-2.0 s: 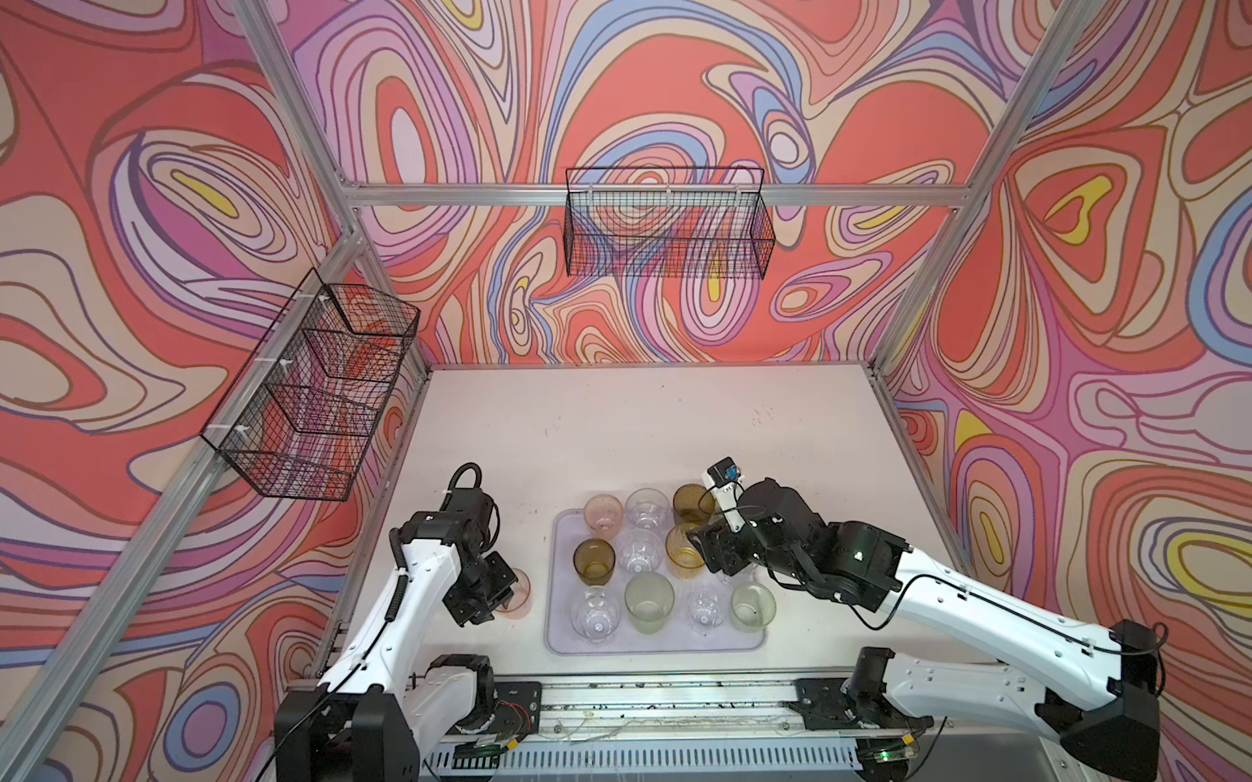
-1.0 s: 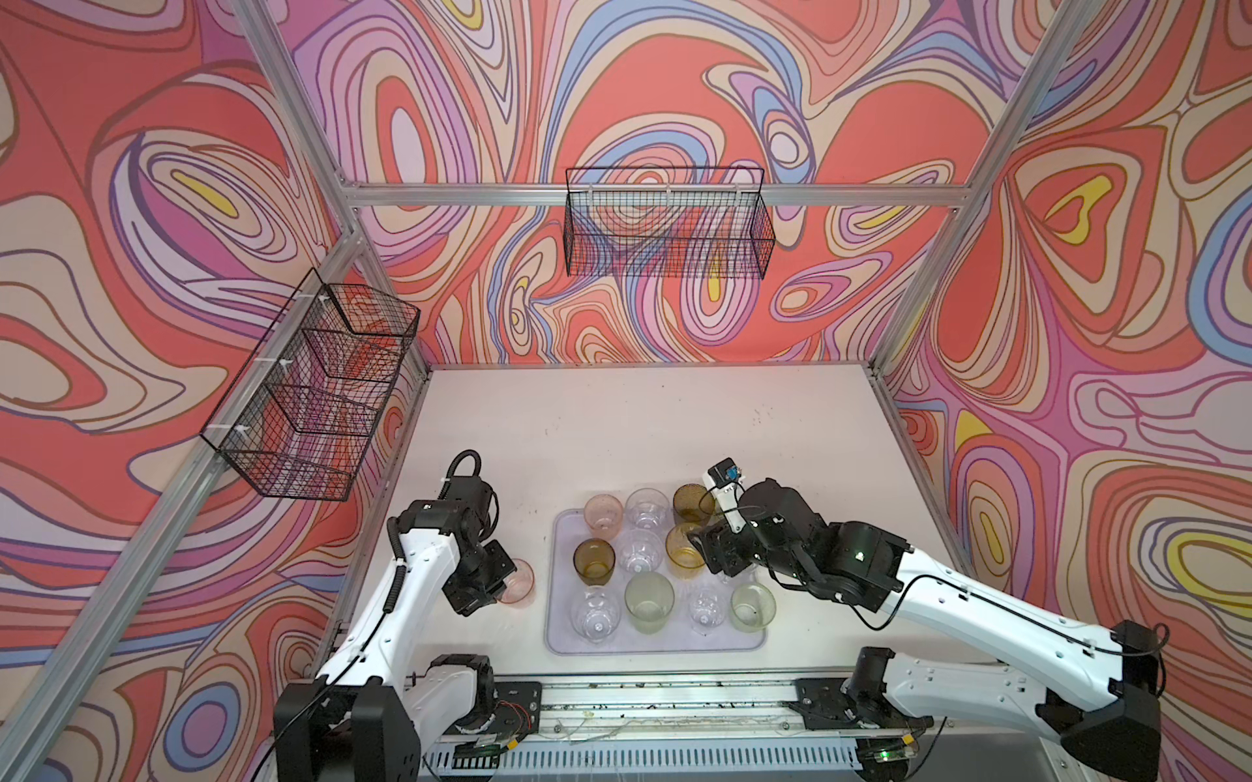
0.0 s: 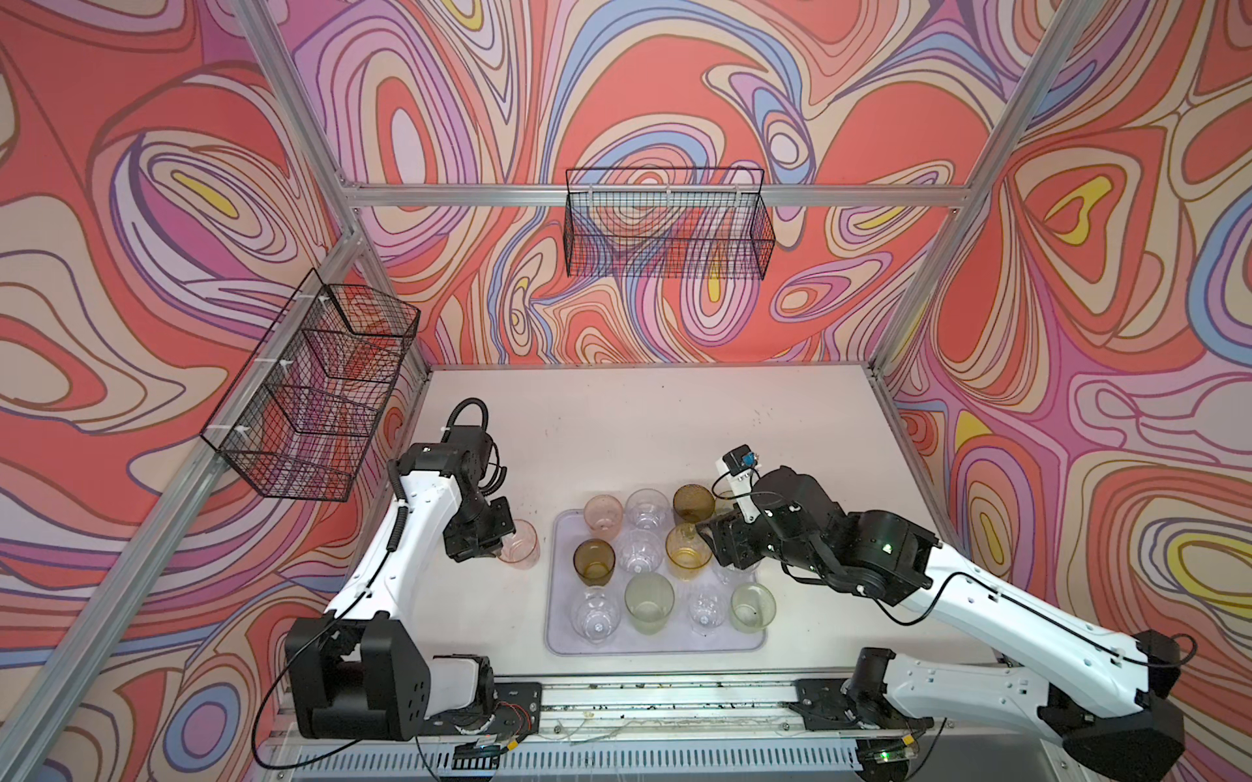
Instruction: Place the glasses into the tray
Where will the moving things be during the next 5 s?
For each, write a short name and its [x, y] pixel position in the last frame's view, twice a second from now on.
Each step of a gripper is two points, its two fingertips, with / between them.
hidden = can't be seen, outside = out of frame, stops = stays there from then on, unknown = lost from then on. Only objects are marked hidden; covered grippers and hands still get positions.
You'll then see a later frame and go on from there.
pink glass: [518, 543] [528, 532] [550, 522] [558, 520] [561, 520] [564, 523] stops
robot's left gripper: [497, 553]/[499, 553] [509, 542]/[511, 541] [528, 530]/[530, 529] [538, 526]/[540, 526] [543, 526]/[545, 525] [546, 529]/[548, 528] [546, 529]/[548, 529] stops

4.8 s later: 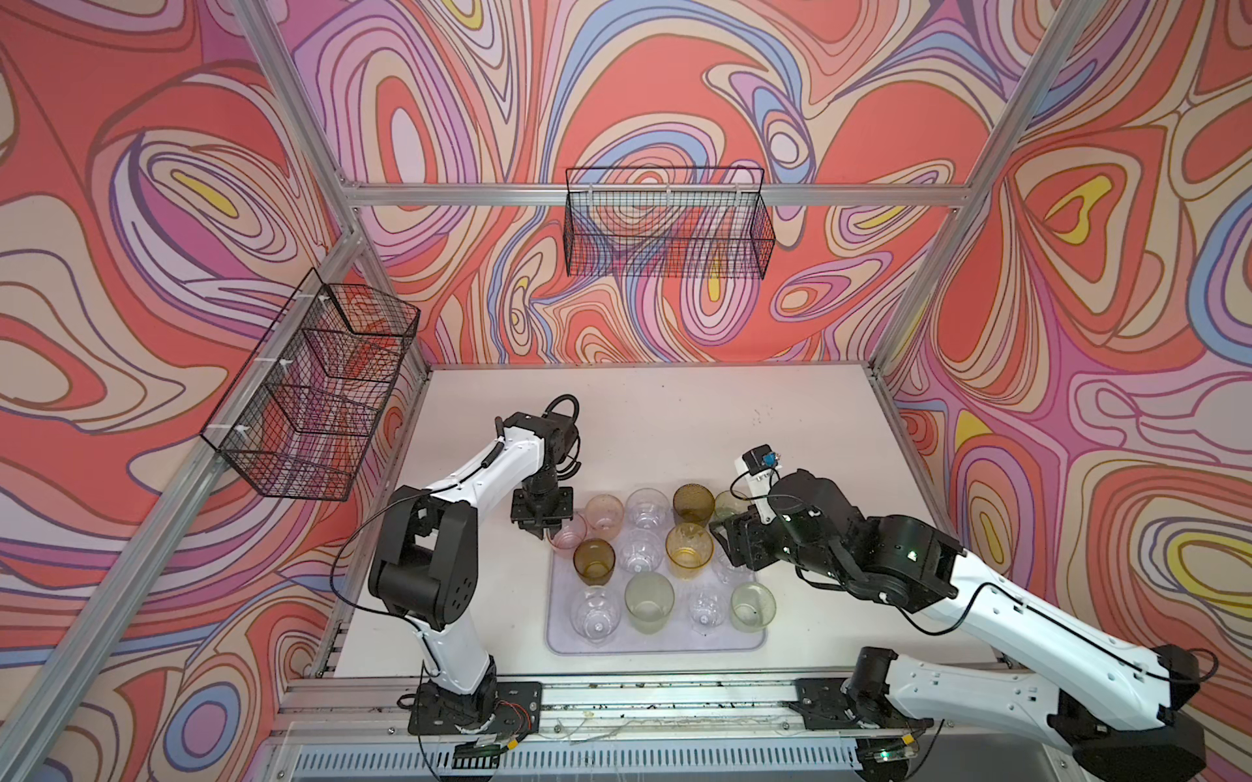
robot's left gripper: [543, 538]/[553, 537] [534, 533]/[554, 532] [508, 496]/[562, 492] [497, 460]/[555, 459] [461, 451]/[517, 449] [454, 478]/[505, 470] [461, 482]/[509, 474] [470, 493]/[517, 486] [472, 469]/[519, 463] stops
robot's right gripper: [711, 527]/[747, 512] [710, 527]/[746, 512] [704, 525]/[747, 505] [716, 483]/[766, 461] [767, 415]/[820, 409] [807, 426]/[857, 433] [803, 461]/[850, 468] [792, 469]/[837, 473] [784, 469]/[828, 466] [781, 468]/[825, 464] [789, 446]/[832, 448]

